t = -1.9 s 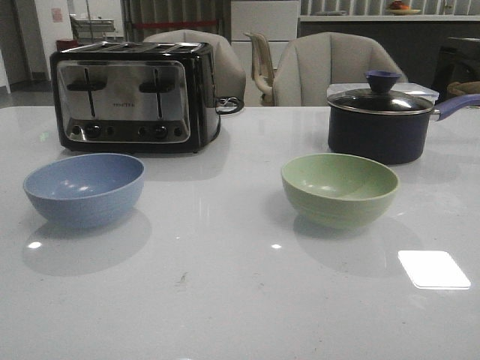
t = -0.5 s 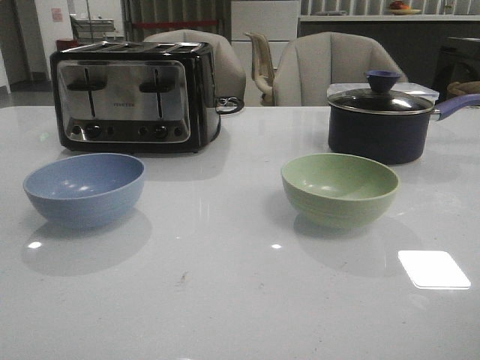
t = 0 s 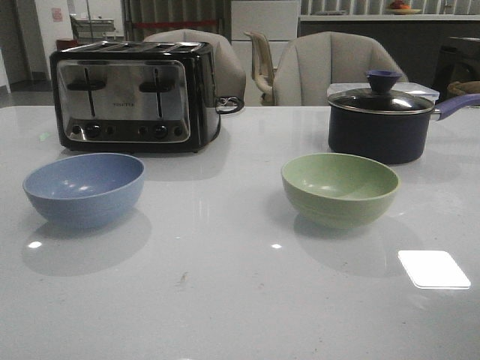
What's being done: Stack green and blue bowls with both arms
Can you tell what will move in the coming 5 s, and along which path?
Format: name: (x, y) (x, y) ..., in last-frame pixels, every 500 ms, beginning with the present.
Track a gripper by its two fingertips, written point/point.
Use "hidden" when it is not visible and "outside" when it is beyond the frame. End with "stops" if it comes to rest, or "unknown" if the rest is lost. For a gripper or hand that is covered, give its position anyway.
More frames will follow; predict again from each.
green bowl: (340, 191) (340, 191) (340, 191) (340, 191) (340, 191) (336, 189) (287, 154) (235, 208) (215, 237) stops
robot's right gripper: outside outside outside (408, 130)/(464, 129) (356, 173)/(400, 172) (371, 191)/(385, 191) (329, 136)/(343, 135) (251, 205)/(266, 203) (249, 214)/(284, 206) (311, 73)/(355, 69) (472, 114)/outside

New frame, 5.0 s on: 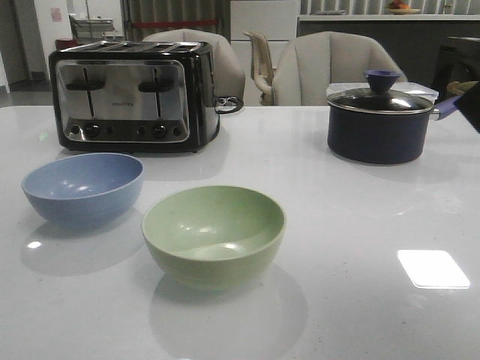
blue bowl: (84, 190) (84, 190) (84, 190) (84, 190) (86, 190) (67, 155) (102, 112) (169, 164) (212, 201) (213, 211) (213, 213)
robot's left gripper: outside outside (23, 160)/(69, 173) (35, 182)/(72, 193) (41, 188)/(55, 193) (22, 142)/(32, 145) (76, 72)/(85, 70) (162, 153)/(171, 151) (168, 193)/(185, 192) (163, 123)/(189, 121) outside
robot's right gripper: (472, 114)/outside outside stops

